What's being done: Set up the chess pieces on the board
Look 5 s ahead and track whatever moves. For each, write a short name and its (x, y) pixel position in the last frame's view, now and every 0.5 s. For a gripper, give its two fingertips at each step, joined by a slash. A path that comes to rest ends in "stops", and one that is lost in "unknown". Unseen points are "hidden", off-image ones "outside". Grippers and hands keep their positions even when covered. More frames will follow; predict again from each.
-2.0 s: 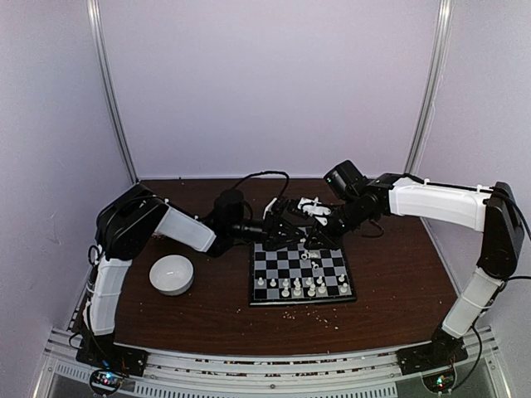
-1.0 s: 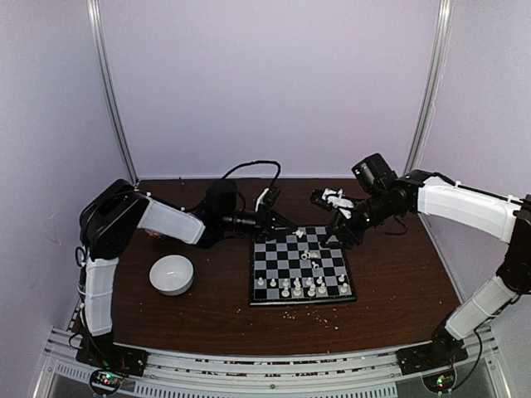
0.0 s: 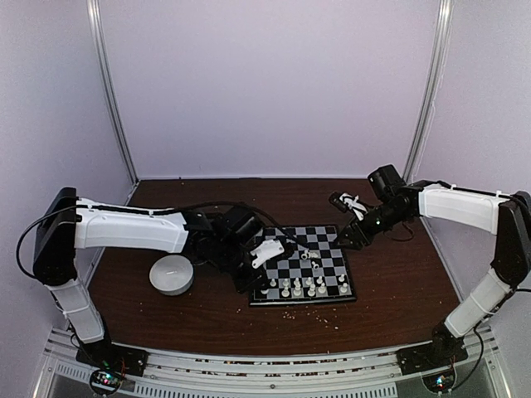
robot's left gripper: (266, 285)/(267, 287) (270, 287)/(271, 289) (276, 286)/(276, 288) (276, 289)/(277, 290) (276, 288)/(277, 291) (276, 287)/(278, 293) (275, 250)/(279, 257) (268, 227)/(275, 232) (265, 231)/(273, 237) stops
robot's right gripper: (334, 245)/(340, 237) (333, 250)/(339, 242) (333, 250)/(339, 242) (333, 252)/(339, 244) (333, 253)/(339, 245) (333, 253)/(339, 245) (334, 249)/(340, 242) (317, 260)/(324, 249) (309, 264)/(317, 253) (312, 269)/(318, 260) (317, 266)/(321, 261)

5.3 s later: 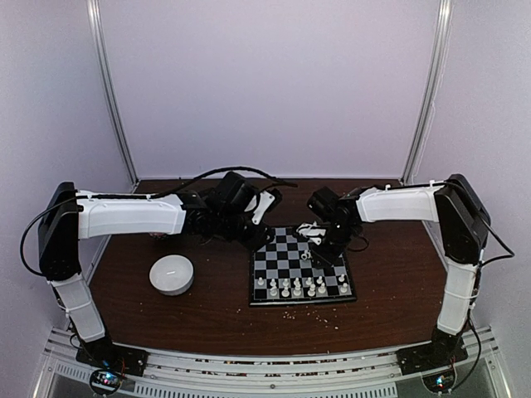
robot's left gripper: (265, 233)/(272, 238) (267, 235)/(274, 239) (292, 245)/(295, 247) (306, 245)/(306, 244) (306, 247)/(306, 245) (306, 249)/(306, 247) (308, 250)/(308, 249) (309, 253)/(309, 252) (309, 253)/(309, 252) (309, 251)/(310, 251) (316, 257)/(317, 259)
robot's right gripper: (317, 267)/(320, 262) (318, 266)/(320, 263) (311, 259)/(312, 256) (308, 259)/(309, 256) (308, 259)/(309, 255) (308, 258)/(309, 255) (309, 259)/(310, 256) (310, 257)/(311, 254) (310, 258)/(311, 253) (342, 236)/(346, 227) (347, 238)/(352, 232)

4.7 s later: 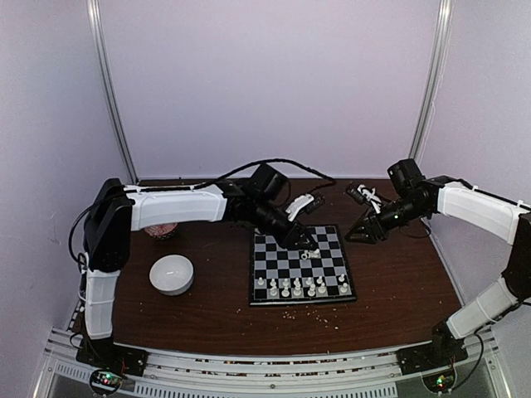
white pawn: (316, 250) (318, 264) (325, 273) hidden hidden hidden hidden (330, 280) stops
robot's left gripper: (315, 247)/(316, 248) (318, 260)/(319, 261) (328, 270)/(328, 271) (330, 280)/(330, 282) (332, 279)/(332, 280) (333, 279)/(333, 280) (332, 278)/(333, 283) (335, 269)/(337, 277) (307, 210)/(314, 218) (271, 232)/(281, 239) (272, 236)/(285, 242)
robot's right gripper: (346, 238)/(351, 231) (349, 237)/(356, 230) (361, 235)/(368, 230) (361, 235)/(369, 230) (361, 237)/(369, 233) (360, 237)/(368, 233) (360, 239)/(368, 234) (360, 238)/(368, 234) (357, 236)/(364, 232) (325, 243)/(330, 234) (311, 260)/(316, 249)

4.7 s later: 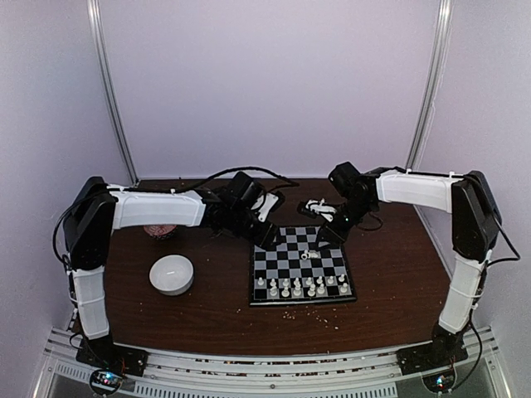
white rook: (305, 255) (298, 251) (290, 247) (291, 239) (293, 231) (297, 233) (300, 235) (301, 234) (302, 232) (302, 236) (302, 242)
robot's left gripper: (268, 235)/(281, 242) (274, 237)/(287, 242) (273, 238)/(285, 242) (281, 225)/(291, 229) (293, 230)/(301, 234) (296, 234)/(301, 237) (293, 234)/(300, 238) (301, 222)/(307, 229) (302, 229)/(309, 235) (302, 235)/(307, 240) (294, 237)/(301, 243)
robot's right gripper: (316, 249)/(321, 240) (311, 265)/(315, 255) (311, 257)/(316, 246) (318, 244)/(323, 234) (326, 242)/(332, 233) (325, 243)/(331, 235) (317, 234)/(323, 228) (330, 239)/(336, 232) (331, 236)/(337, 230) (331, 239)/(338, 233) (321, 238)/(327, 233)

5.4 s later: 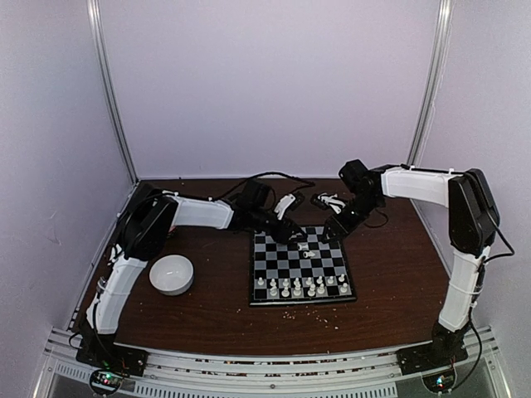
white rook: (302, 246) (304, 266) (299, 274) (299, 274) (299, 274) (299, 274) (300, 273) (300, 273) (300, 272) (302, 247) (302, 246)
white knight: (309, 254) (326, 272) stops
robot's left gripper: (301, 232)/(307, 239) (306, 244)/(311, 252) (295, 247)/(301, 255) (277, 241)/(284, 248) (255, 243)/(265, 248) (255, 240)/(265, 244) (255, 241)/(264, 245) (254, 241)/(264, 245) (255, 240)/(264, 243) (266, 227)/(274, 231) (288, 236)/(292, 236)
robot's right gripper: (323, 241)/(330, 236) (325, 239)/(331, 234) (334, 246)/(339, 241) (307, 254)/(311, 246) (300, 271)/(304, 262) (302, 275)/(306, 266) (301, 276)/(304, 267) (302, 276)/(306, 269) (303, 275)/(304, 271) (305, 252)/(307, 249) (303, 247)/(305, 244)

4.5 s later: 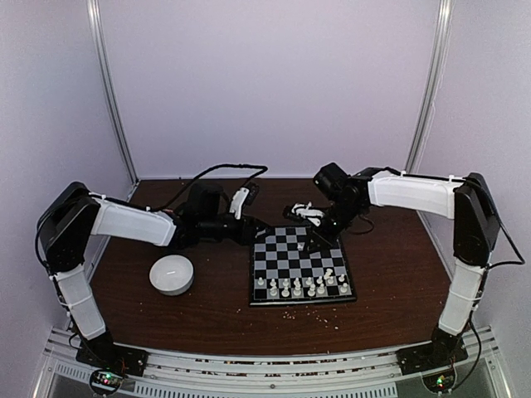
white rook: (302, 247) (302, 246) (301, 244) (301, 244) (301, 244) (291, 252) (268, 268) (256, 286) hidden hidden hidden
robot's left gripper: (266, 227)/(274, 231) (288, 236)/(292, 236) (297, 241)/(300, 241) (300, 242)/(302, 242) (301, 243)/(302, 243) (288, 237)/(290, 238) (264, 277)/(266, 280) (259, 287)/(260, 290) (262, 290)/(263, 293) stops
robot's right gripper: (305, 252)/(307, 249) (303, 247)/(305, 244) (303, 248)/(304, 244) (303, 248)/(304, 245) (303, 247)/(305, 244) (327, 234)/(331, 225) (329, 237)/(334, 228) (329, 240)/(334, 231) stops

